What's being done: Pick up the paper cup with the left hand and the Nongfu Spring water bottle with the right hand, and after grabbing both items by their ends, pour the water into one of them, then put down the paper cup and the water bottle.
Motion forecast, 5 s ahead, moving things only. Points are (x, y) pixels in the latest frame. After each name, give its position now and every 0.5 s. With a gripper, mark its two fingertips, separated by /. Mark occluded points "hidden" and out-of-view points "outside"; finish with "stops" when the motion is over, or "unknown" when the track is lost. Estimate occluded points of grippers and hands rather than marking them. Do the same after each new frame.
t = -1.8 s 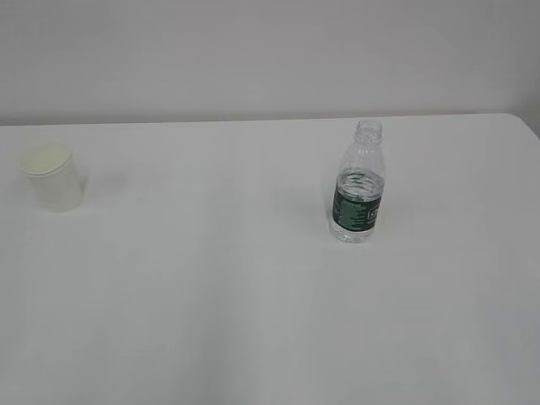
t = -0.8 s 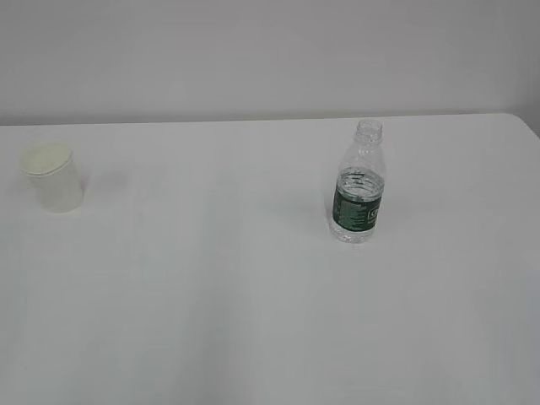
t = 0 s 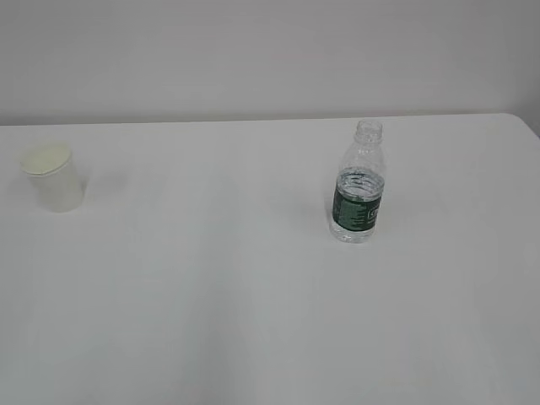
robot's right gripper: outside outside outside outside outside outside outside (529, 111)/outside (498, 121)/outside (486, 144)/outside (460, 169)/(512, 150)

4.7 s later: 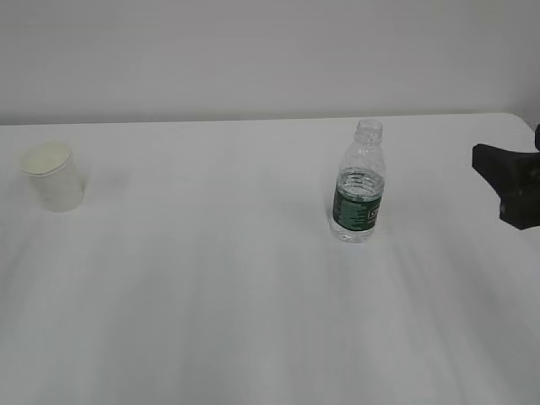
robot's left gripper: outside outside outside/(17, 230) outside/(8, 245) outside/(33, 276) (3, 285)/(45, 292) (3, 285)/(45, 292) outside/(45, 292) (0, 269)/(48, 274) stops
robot's right gripper: (475, 154)/(530, 134) (453, 185)/(504, 167) (448, 209)/(497, 189) (430, 237)/(475, 217) (411, 271)/(452, 252) (411, 270)/(452, 249) (410, 268)/(451, 247) (394, 278)/(440, 255) (382, 260)/(426, 238) (369, 252)/(410, 232) (361, 245)/(400, 228)

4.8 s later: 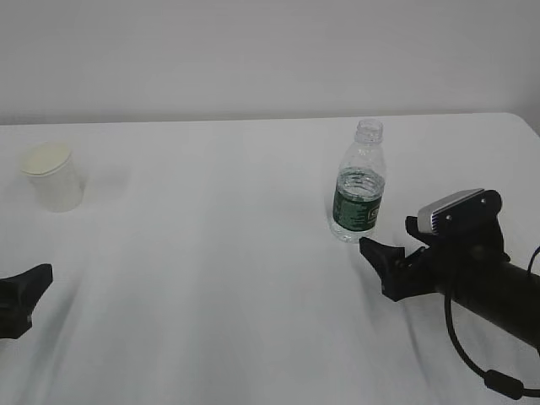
clear water bottle with green label: (359, 186) (359, 186) (359, 186) (359, 186) (359, 186) (359, 185) (359, 185) (360, 185) (358, 184) (354, 183) (353, 174)
robot's right gripper: (364, 246)/(404, 227) (356, 237)/(395, 221) (350, 216)/(390, 200) (342, 219)/(380, 202) (337, 209)/(374, 193) (329, 212)/(364, 196) (327, 205)/(361, 189) (328, 206)/(354, 193) (327, 207)/(352, 194) (323, 207)/(348, 192) (321, 186)/(346, 170)

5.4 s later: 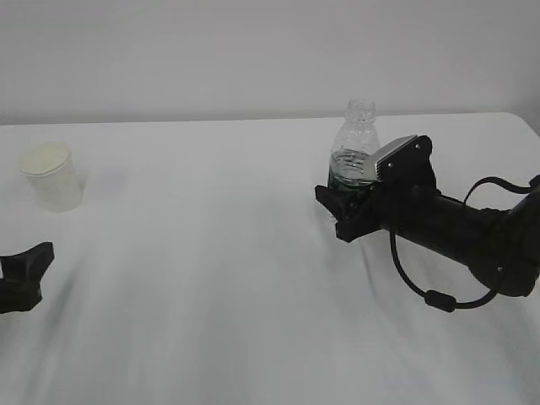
robot's left gripper: outside/(48, 250) outside/(44, 241) outside/(41, 230) (11, 209)/(52, 214) (22, 209)/(61, 213) (27, 205)/(66, 209) (28, 186)/(66, 191) (22, 182)/(60, 185) (27, 194)/(65, 197) (30, 173)/(68, 175) (37, 168)/(74, 171)

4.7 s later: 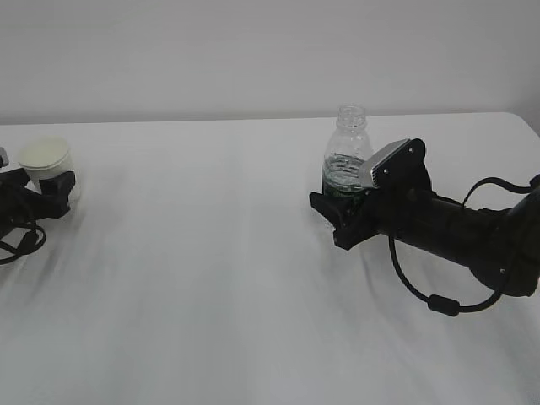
white paper cup: (51, 170) (53, 168) (55, 165) (60, 163) (75, 162) (87, 170) (96, 189) (114, 211) (147, 213) (194, 233) (234, 256)
clear water bottle with green label: (346, 172) (346, 173) (346, 175) (346, 176) (345, 177) (345, 178) (344, 178) (340, 179) (335, 185) (331, 187) (328, 189)
robot's left gripper: (35, 176)/(71, 179) (41, 167)/(77, 170) (43, 164)/(78, 167) (51, 165)/(80, 168) (74, 159)/(100, 165) (81, 166)/(106, 175) (91, 185)/(114, 196) (114, 205)/(133, 220) (150, 205)/(166, 225) (199, 223)/(211, 248) (240, 246)/(251, 276)
robot's right gripper: (315, 199)/(338, 180) (315, 200)/(338, 181) (315, 201)/(338, 183) (315, 202)/(338, 184) (317, 206)/(339, 188) (316, 206)/(339, 188) (315, 207)/(337, 188) (309, 207)/(331, 187) (305, 213)/(324, 191) (300, 216)/(319, 192) (296, 218)/(313, 193)

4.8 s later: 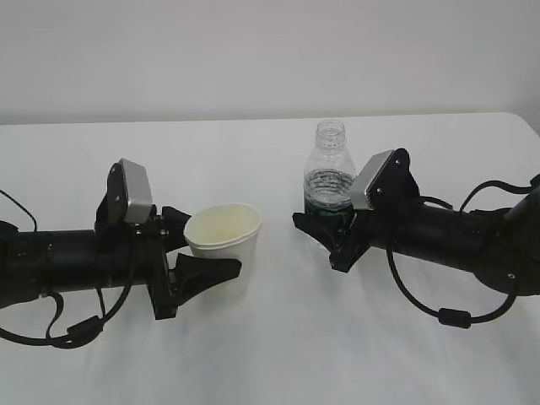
white paper cup: (224, 248) (249, 267) (275, 286) (285, 290) (292, 291) (297, 292) (294, 276) (292, 269) (292, 266) (289, 262) (286, 253)
clear water bottle with green label: (329, 188) (326, 190) (324, 192) (323, 187) (322, 180) (321, 179) (322, 177) (325, 174) (327, 171) (329, 165) (331, 163)
robot's left gripper: (226, 237)/(238, 266) (253, 255)/(263, 286) (275, 272)/(284, 308) (290, 285)/(299, 323) (291, 275)/(300, 313) (297, 279)/(306, 318) (294, 264)/(306, 302) (293, 258)/(305, 295) (291, 254)/(304, 290) (290, 251)/(303, 285) (286, 243)/(301, 276)
robot's right gripper: (298, 217)/(316, 193) (294, 219)/(311, 193) (291, 223)/(307, 196) (289, 221)/(305, 193) (289, 204)/(304, 173) (290, 206)/(303, 171) (292, 203)/(305, 167) (299, 192)/(312, 155) (305, 184)/(318, 148) (311, 176)/(324, 140) (314, 174)/(327, 138)

